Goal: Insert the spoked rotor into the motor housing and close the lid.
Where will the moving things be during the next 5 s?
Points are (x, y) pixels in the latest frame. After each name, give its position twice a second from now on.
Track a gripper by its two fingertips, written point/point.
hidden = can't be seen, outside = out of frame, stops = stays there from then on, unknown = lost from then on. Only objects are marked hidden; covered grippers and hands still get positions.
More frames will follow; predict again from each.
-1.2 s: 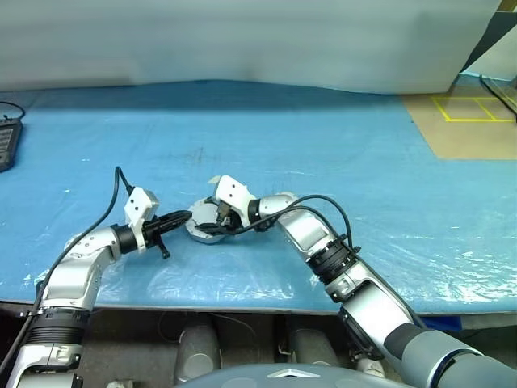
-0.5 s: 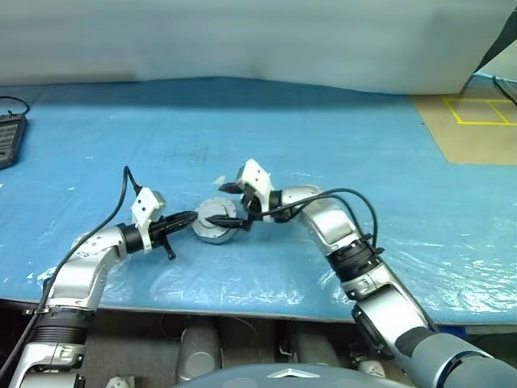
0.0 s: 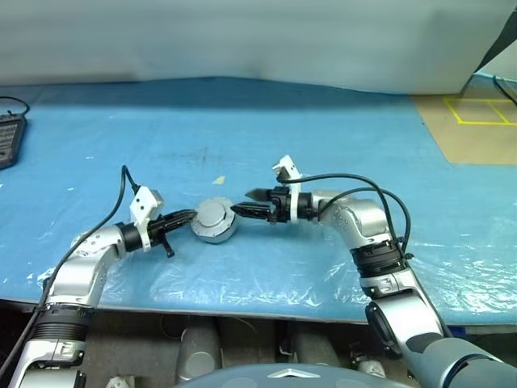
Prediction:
round silver motor housing: (214, 221) (214, 221) (213, 221) (217, 215) (242, 181) (251, 150) (240, 161) (230, 172) (221, 172) (199, 165) (156, 154)
round silver lid: (213, 216) (213, 216) (212, 217) (216, 212) (241, 177) (251, 147) (240, 159) (229, 171) (221, 171) (199, 163) (156, 151)
left gripper: (195, 211)/(197, 213) (194, 209)/(195, 212) (193, 208)/(194, 211) (189, 203)/(190, 206) (187, 180)/(188, 185) (226, 159)/(224, 173) (233, 161)/(231, 174) (240, 164)/(237, 175) (235, 161)/(232, 172) (210, 152)/(209, 165) (163, 138)/(165, 154)
right gripper: (230, 208)/(245, 194) (223, 221)/(232, 220) (222, 222)/(229, 226) (228, 216)/(232, 222) (253, 183)/(255, 191) (263, 156)/(264, 164) (255, 158)/(257, 167) (247, 161)/(249, 170) (254, 153)/(257, 163) (266, 149)/(269, 158) (267, 156)/(270, 164)

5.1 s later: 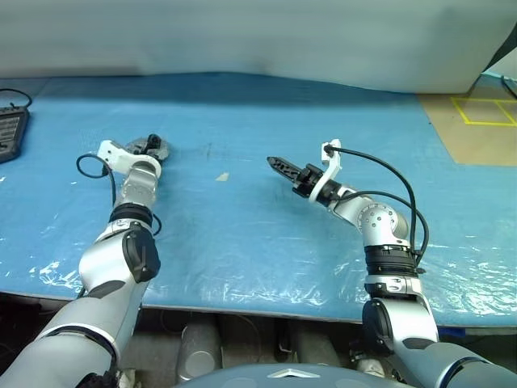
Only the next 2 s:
left gripper: (153, 135)/(157, 152) (164, 137)/(186, 152) (195, 146)/(221, 163) (224, 176)/(240, 202) (225, 173)/(242, 196)
right gripper: (267, 158)/(271, 165) (285, 164)/(295, 164) (305, 171)/(322, 162) (308, 178)/(328, 160) (301, 182)/(320, 164)

